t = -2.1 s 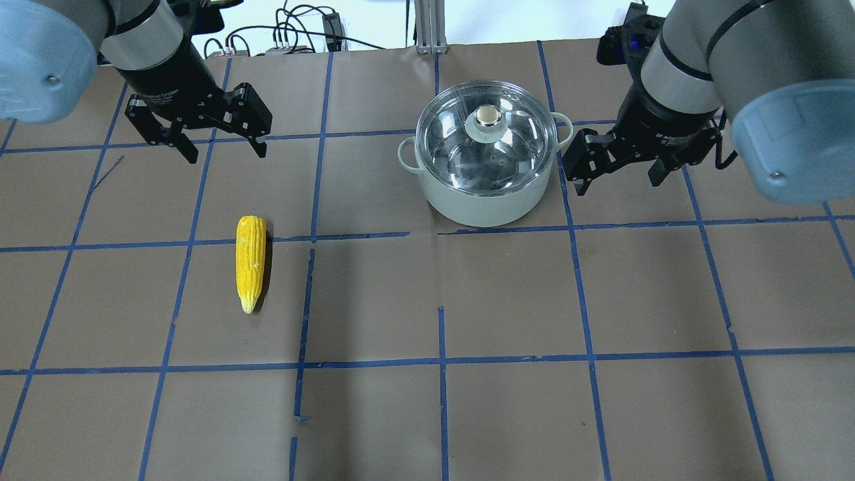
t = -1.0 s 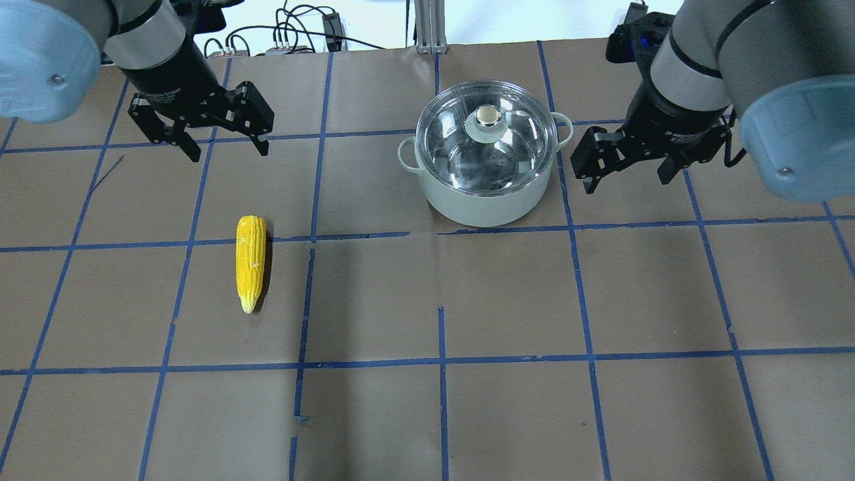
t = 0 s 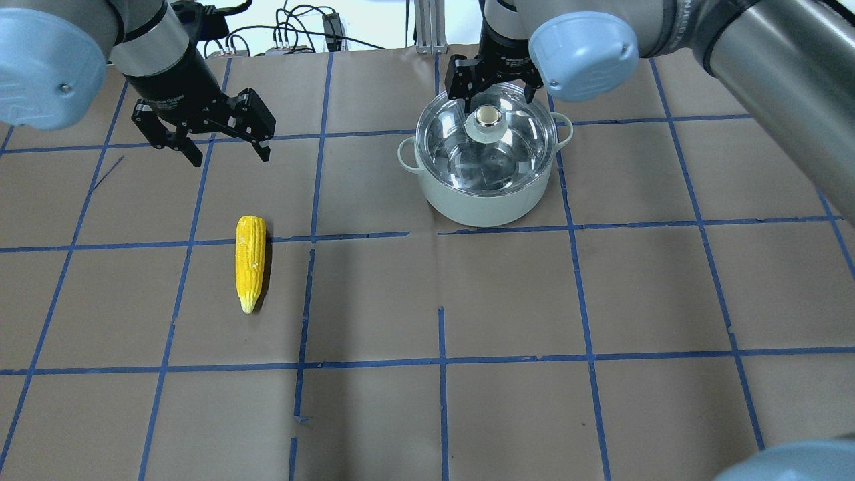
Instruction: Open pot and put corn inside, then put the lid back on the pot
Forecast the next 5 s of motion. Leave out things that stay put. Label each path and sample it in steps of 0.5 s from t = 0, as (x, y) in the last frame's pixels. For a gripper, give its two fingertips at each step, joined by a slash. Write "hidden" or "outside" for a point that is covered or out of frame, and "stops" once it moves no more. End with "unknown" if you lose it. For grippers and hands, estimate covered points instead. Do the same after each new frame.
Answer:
glass pot lid: (486, 136) (486, 136) (486, 136) (486, 136) (487, 138) (500, 121) (536, 87) (603, 62) (657, 46) (665, 44) (665, 44)
robot's left gripper: (203, 162)/(265, 157) (203, 161)/(265, 156) (203, 160)/(265, 155) (210, 157)/(269, 155) (219, 158)/(273, 160) (225, 178)/(276, 184) (205, 190)/(254, 195) (211, 203)/(259, 204) (226, 218)/(272, 217) (231, 235)/(275, 234) (228, 242)/(271, 240)
robot's right gripper: (470, 110)/(527, 103) (456, 115)/(507, 108) (459, 123)/(508, 116) (463, 126)/(509, 119) (474, 131)/(501, 127) (484, 114)/(512, 110) (525, 71)/(554, 65) (610, 43)/(640, 37) (647, 22)/(681, 18) stops

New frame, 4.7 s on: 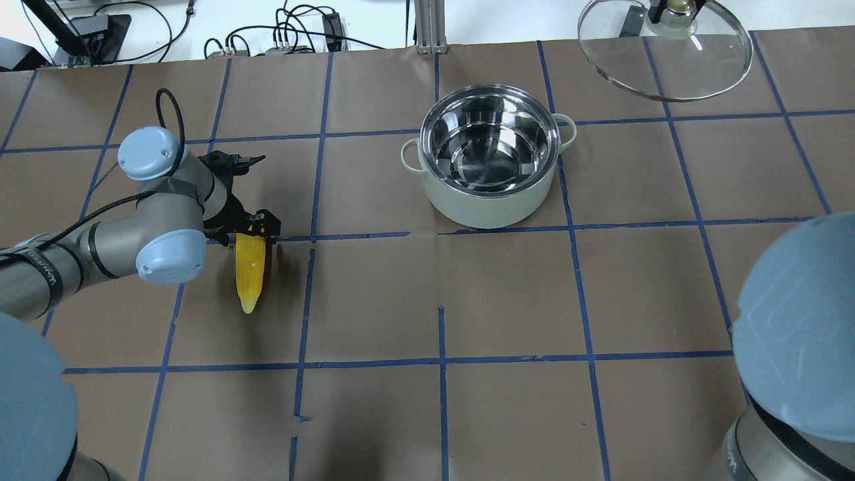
glass pot lid: (665, 44) (665, 44) (664, 44) (663, 44) (661, 44) (661, 44) (661, 44) (650, 49) (596, 66) (543, 84) (506, 99)
yellow corn cob: (250, 262) (249, 262) (247, 258) (292, 210) (340, 162) (432, 141) (489, 135) (477, 156) stops
robot's left gripper: (229, 241)/(273, 238) (229, 241)/(269, 239) (238, 237)/(259, 236) (237, 203)/(253, 200) (322, 144)/(339, 138) (434, 109)/(449, 101) (460, 121)/(482, 109) (434, 125)/(481, 104) (351, 109)/(404, 98) (253, 118)/(313, 115) (226, 153)/(287, 150)
robot's right gripper: (653, 24)/(686, 21) (653, 24)/(685, 22) (652, 24)/(685, 21) (651, 23)/(683, 21) (650, 23)/(682, 21) (650, 23)/(682, 20) (649, 24)/(682, 21) (648, 24)/(681, 22) (610, 27)/(641, 24) (526, 54)/(557, 50) (486, 98)/(516, 95)

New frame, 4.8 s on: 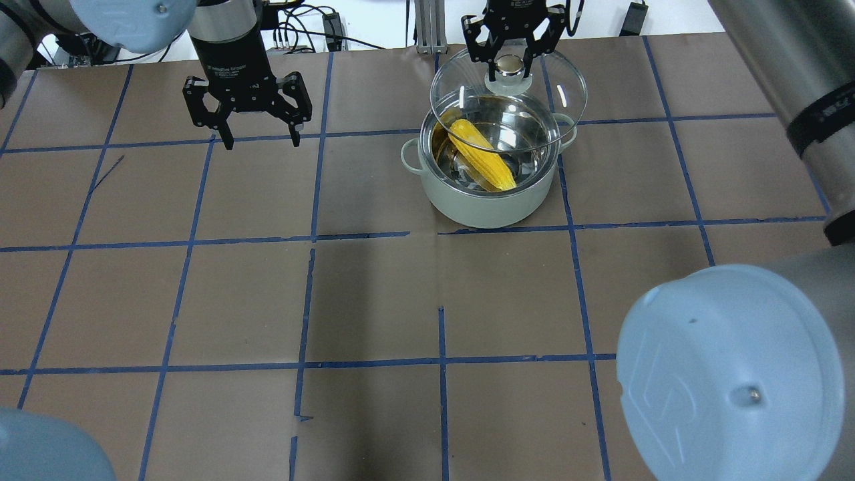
glass pot lid: (509, 95) (501, 106) (493, 118) (485, 130) (486, 132) stops
robot's left gripper: (233, 146)/(294, 143) (214, 151)/(276, 149) (211, 142)/(273, 140) (211, 143)/(273, 140) (210, 143)/(272, 140) (210, 142)/(272, 140) (210, 143)/(272, 140) (211, 143)/(273, 141) (211, 143)/(273, 141) (208, 149)/(270, 147) (200, 148)/(263, 146)
robot's right gripper: (494, 81)/(524, 79) (482, 116)/(511, 113) (473, 117)/(501, 116) (468, 116)/(496, 115) (473, 118)/(500, 117) (475, 119)/(502, 118) (477, 119)/(504, 118) (480, 118)/(509, 116) (470, 114)/(517, 111) (489, 78)/(541, 77) (556, 48)/(614, 45)

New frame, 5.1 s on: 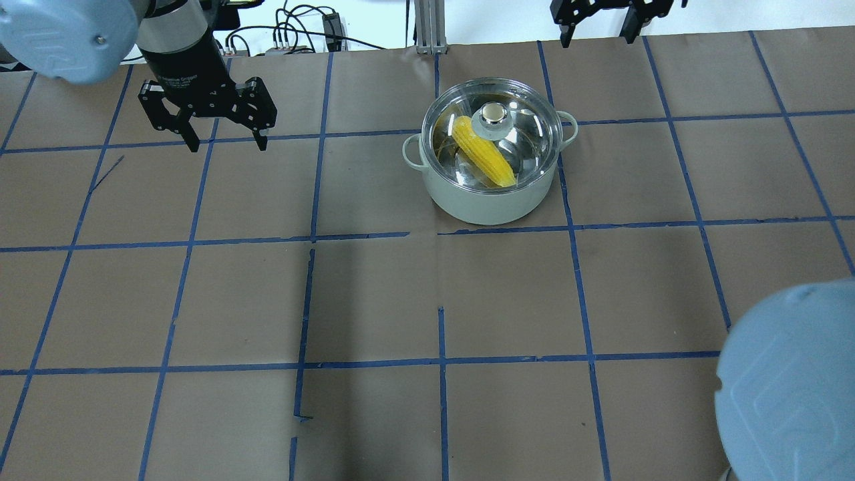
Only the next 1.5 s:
robot's left gripper: (199, 148)/(262, 146) (196, 147)/(259, 145) (188, 163)/(254, 161) (183, 191)/(251, 188)
robot's right gripper: (569, 47)/(628, 44) (592, 80)/(659, 76) (596, 131)/(665, 126) (593, 148)/(661, 143)

